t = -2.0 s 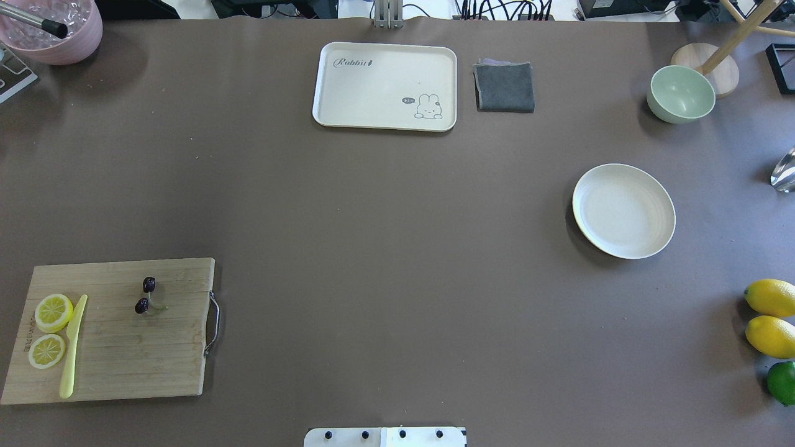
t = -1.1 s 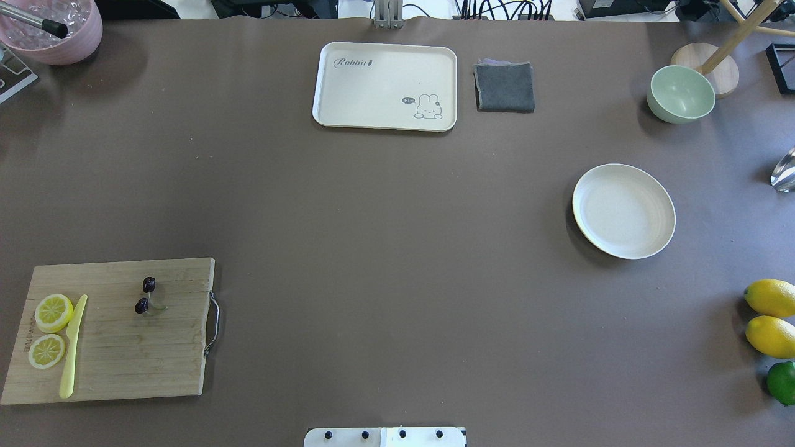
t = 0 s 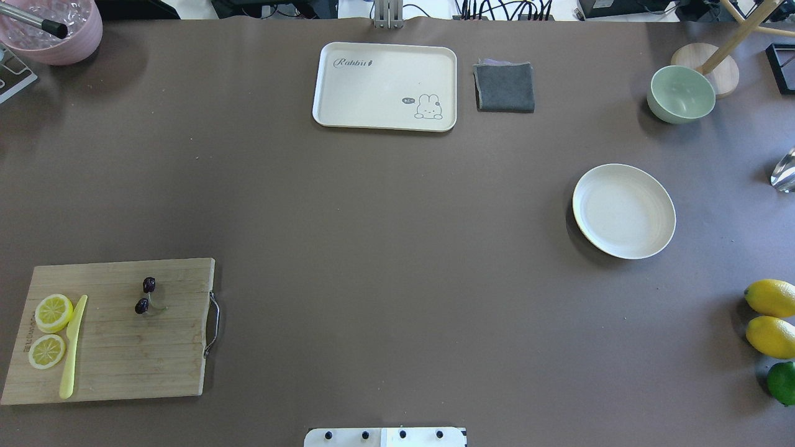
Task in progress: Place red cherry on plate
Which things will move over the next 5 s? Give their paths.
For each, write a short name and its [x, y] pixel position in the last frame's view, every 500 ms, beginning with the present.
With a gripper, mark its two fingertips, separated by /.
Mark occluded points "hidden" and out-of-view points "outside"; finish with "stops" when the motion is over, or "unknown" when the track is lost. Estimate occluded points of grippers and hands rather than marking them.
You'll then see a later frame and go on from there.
round cream plate: [624, 211] [624, 211] [624, 211] [621, 211] [608, 206] [537, 190] [421, 193] [372, 224] [366, 230] stops
robot's left gripper: outside outside outside outside outside outside outside outside outside [28, 147]/[71, 152] [97, 214]/[138, 221]
robot's right gripper: outside [701, 172]/[747, 172] [664, 199]/[701, 202] [657, 206]/[677, 209] [647, 205]/[651, 205] [578, 183]/[581, 184] [457, 202]/[460, 204] [413, 237]/[416, 238] [412, 214]/[439, 225] [489, 155]/[536, 167] [607, 124]/[661, 127]

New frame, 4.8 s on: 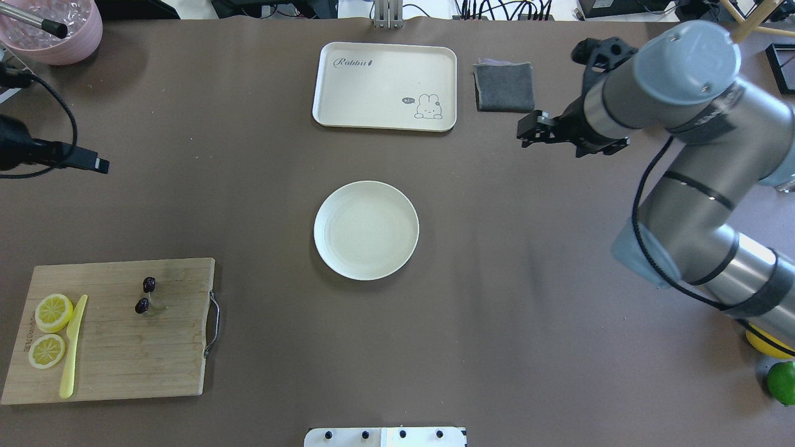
pair of dark red cherries: [147, 296] [147, 296] [147, 296] [147, 296] [147, 296] [164, 288] [183, 279] [250, 254] [330, 223] [350, 225] [354, 238]
robot's left gripper: [78, 182]/[120, 188] [121, 250]/[160, 258] [123, 288]/[149, 295] [122, 300]/[143, 306] [127, 301]/[145, 306] [134, 301]/[138, 302] [160, 287]/[163, 288] [258, 248]/[261, 248] [323, 229]/[326, 229] [340, 227]/[359, 225] [300, 210]/[345, 204]
robot's right gripper: [557, 134]/[608, 141] [671, 122]/[725, 119] [728, 128]/[782, 121] [731, 128]/[784, 121] [731, 128]/[784, 121] [731, 129]/[784, 122] [731, 129]/[784, 122] [739, 137]/[793, 130] [758, 151]/outside outside outside

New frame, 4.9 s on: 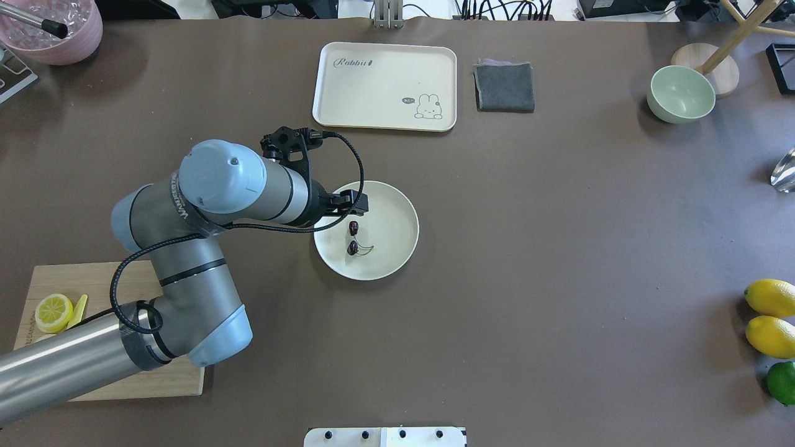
robot's left gripper: [309, 215]/[353, 210] [189, 151]/[241, 154] outside/[3, 88] outside outside outside outside outside outside outside outside

